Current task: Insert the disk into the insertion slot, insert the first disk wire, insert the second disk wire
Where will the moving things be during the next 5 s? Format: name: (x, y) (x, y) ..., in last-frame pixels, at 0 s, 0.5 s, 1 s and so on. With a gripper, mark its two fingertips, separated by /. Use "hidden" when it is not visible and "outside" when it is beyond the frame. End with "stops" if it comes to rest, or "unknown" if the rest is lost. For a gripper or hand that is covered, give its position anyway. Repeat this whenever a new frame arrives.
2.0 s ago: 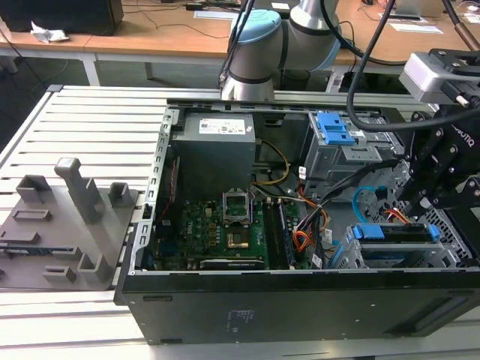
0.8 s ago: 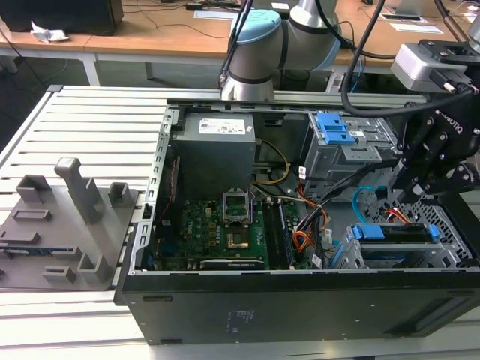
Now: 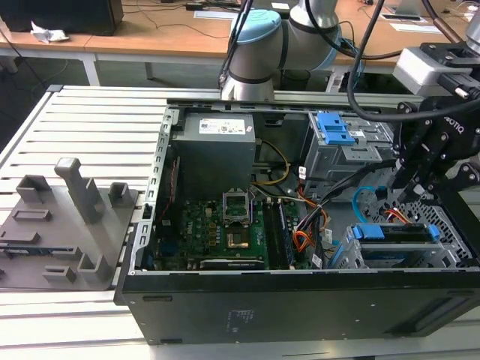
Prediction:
gripper: (395, 188)/(404, 200) (386, 182)/(394, 194) (374, 185)/(382, 196) (372, 190)/(380, 201) (372, 191)/(380, 202) (374, 195)/(377, 199) (378, 202)/(381, 206) (384, 214)/(387, 219) (384, 216)/(387, 220) stops

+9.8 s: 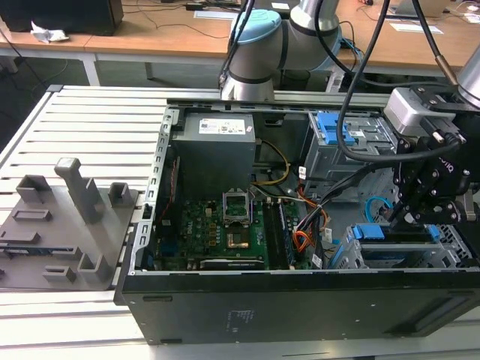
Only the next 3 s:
gripper: (393, 221)/(395, 225) (393, 222)/(395, 226) (394, 221)/(396, 225) (393, 223)/(395, 227) (392, 224)/(394, 228) (391, 222)/(395, 231) (398, 210)/(403, 219)

